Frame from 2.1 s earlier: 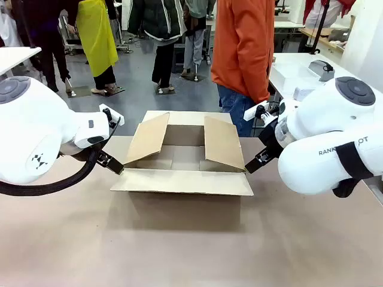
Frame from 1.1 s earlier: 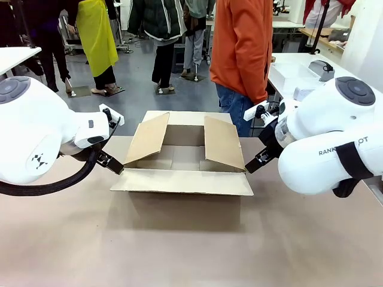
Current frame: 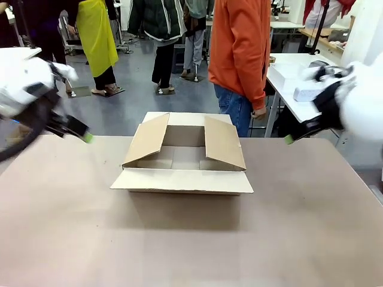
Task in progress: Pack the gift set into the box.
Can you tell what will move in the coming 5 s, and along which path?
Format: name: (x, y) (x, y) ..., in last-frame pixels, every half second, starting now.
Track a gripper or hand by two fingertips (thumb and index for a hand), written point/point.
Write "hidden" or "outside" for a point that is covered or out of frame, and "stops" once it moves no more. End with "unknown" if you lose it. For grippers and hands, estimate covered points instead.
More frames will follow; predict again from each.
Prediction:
small white box: (308, 94) (308, 94) (308, 94) (308, 94) (303, 86) (297, 77) hidden hidden hidden hidden hidden
hand on the left: (263, 115)/(257, 118) (282, 107)/(280, 110) (301, 99)/(303, 102) (320, 90)/(326, 93) (314, 79)/(319, 82) (305, 65)/(311, 68) outside outside outside outside outside
robot's left gripper: (85, 138)/(61, 133) outside outside outside outside (124, 134)/(95, 136) (131, 135)/(101, 136) (167, 126)/(135, 123) (178, 138)/(149, 134) (169, 137)/(141, 133) (160, 140)/(132, 135)
robot's right gripper: (314, 134)/(290, 139) outside outside outside (382, 121)/(363, 103) (270, 128)/(238, 128) (253, 130)/(222, 133) (230, 151)/(201, 154) (243, 145)/(214, 145) stops

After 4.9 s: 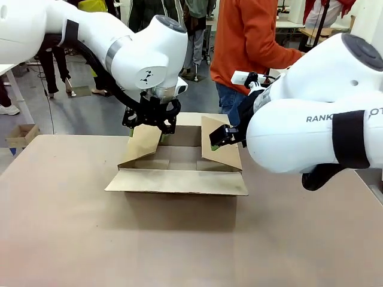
robot's left gripper: (161, 140)/(133, 135) (158, 137)/(130, 132) (141, 121)/(112, 117) (113, 117)/(82, 117) (102, 130)/(73, 136) (102, 134)/(73, 141) stops
robot's right gripper: (243, 145)/(214, 146) (243, 145)/(214, 146) (243, 145)/(213, 146) (243, 146)/(213, 146) (243, 146)/(213, 146) (243, 146)/(213, 146) (247, 119)/(217, 130) (246, 109)/(215, 122) (223, 134)/(196, 146) (220, 143)/(194, 153) (235, 135)/(210, 144)

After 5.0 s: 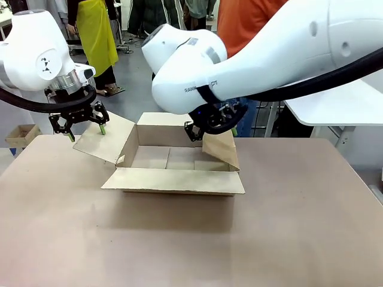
white plastic basket: hidden (300, 78) hidden hidden hidden hidden (282, 82) (273, 85) (263, 89) (231, 85) (191, 92)
grey CAMPUS pencil case: hidden hidden hidden hidden hidden hidden hidden hidden (259, 88) (234, 82) (199, 87)
small white box: hidden hidden hidden hidden hidden hidden hidden hidden (234, 90) (204, 80) (164, 85)
hand on the left: outside outside outside outside outside (271, 62)/(271, 72) (252, 73)/(253, 86) (240, 76)/(241, 88) (228, 79)/(230, 90) (198, 67)/(194, 79) (157, 72)/(151, 78)
robot's right gripper: (235, 135)/(210, 144) (265, 126)/(235, 134) (284, 141)/(253, 141) (288, 148)/(256, 146) stops

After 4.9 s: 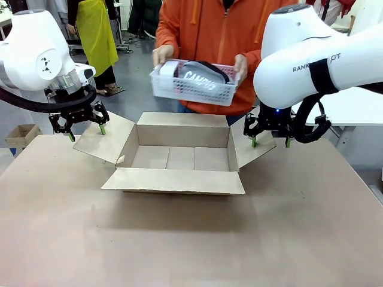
white plastic basket: (194, 83) (175, 130) (175, 141) (176, 153) stops
grey CAMPUS pencil case: (203, 78) (184, 124) (184, 138) (184, 151) stops
small white box: (168, 75) (145, 123) (145, 136) (145, 150) (145, 152) (145, 152) (145, 152) hidden hidden hidden hidden
black pen: (180, 88) (159, 139) (160, 149) (161, 160) stops
white pen with black cap: hidden (156, 138) (156, 148) (157, 158) (157, 160) (157, 160) (157, 160) hidden hidden hidden hidden
hand on the left: (162, 62)/(156, 68) (136, 111)/(130, 117) (152, 105)/(146, 111) (167, 100)/(162, 105) outside outside outside outside (150, 122)/(148, 136) (145, 118)/(148, 135) (103, 118)/(129, 135)
hand on the right: (236, 70)/(239, 83) (218, 112)/(226, 121) (212, 105)/(219, 113) (206, 98)/(211, 105) (211, 104)/(216, 111) (219, 113)/(224, 120) (227, 123)/(232, 130) (221, 123)/(224, 133) (212, 122)/(212, 136) (221, 129)/(224, 133) (218, 126)/(235, 138)
robot's left gripper: (103, 133)/(74, 140) (103, 133)/(74, 140) (103, 133)/(74, 140) (103, 133)/(74, 140) (101, 112)/(74, 123) (21, 67)/(16, 102) outside/(5, 115) outside/(2, 113) stops
robot's right gripper: (287, 146)/(256, 144) (287, 146)/(256, 144) (287, 146)/(256, 144) (287, 146)/(256, 144) (289, 129)/(258, 125) (320, 117)/(308, 92) (345, 148)/(344, 116) (343, 137)/(342, 105) stops

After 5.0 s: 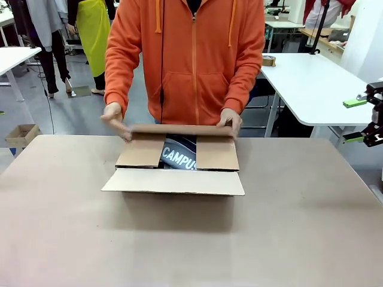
brown cardboard box: (176, 160) (178, 160) (179, 162) (183, 171) (181, 174) stops
hand on the left: (103, 118)/(129, 135) (95, 157)/(115, 177) (137, 152)/(127, 172) (138, 138)/(127, 154) (152, 130)/(139, 144) (158, 127)/(143, 141) stops
hand on the right: (218, 126)/(235, 138) (217, 130)/(235, 142) (197, 130)/(209, 131) (201, 137)/(213, 144) (211, 147)/(222, 161) (212, 140)/(223, 157) (210, 130)/(220, 145) stops
robot's left gripper: outside/(1, 114) outside/(1, 114) outside/(1, 114) outside/(1, 114) outside/(1, 114) (35, 96)/(45, 127) (78, 144)/(98, 157) (99, 137)/(116, 143) (131, 135)/(137, 119) (136, 136)/(139, 119) (158, 149)/(156, 130)
robot's right gripper: (345, 139)/(344, 107) (345, 139)/(344, 107) (345, 139)/(344, 107) (345, 139)/(344, 107) (345, 139)/(344, 107) (301, 135)/(300, 112) (253, 154)/(253, 156) (238, 147)/(237, 157) (204, 138)/(202, 155) (201, 139)/(201, 155) (199, 142)/(200, 156)

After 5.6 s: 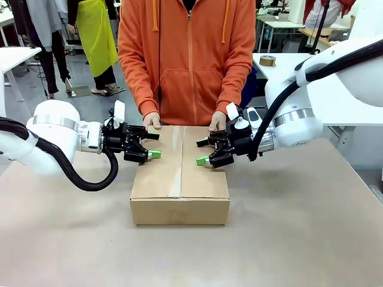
brown tape roll: (267, 60) (267, 60) (267, 60) (267, 60) (267, 60) (271, 59) (265, 61) (228, 73) (198, 88) (191, 99) (187, 106)
hand on the left: (158, 128)/(144, 139) (158, 128)/(144, 139) (156, 123)/(145, 130) outside outside (228, 113)/(219, 116) (241, 91)/(237, 96) (213, 79)/(212, 84) (182, 103)/(182, 108) (184, 165)/(181, 173) (186, 202)/(181, 212)
hand on the right: (212, 130)/(221, 143) (211, 130)/(221, 143) (212, 125)/(220, 133) (222, 127)/(226, 131) (248, 83)/(251, 86) (267, 57)/(272, 54) (261, 57)/(269, 59) (223, 62)/(231, 73) (194, 74)/(202, 88) (189, 89)/(196, 99) (186, 97)/(193, 106)

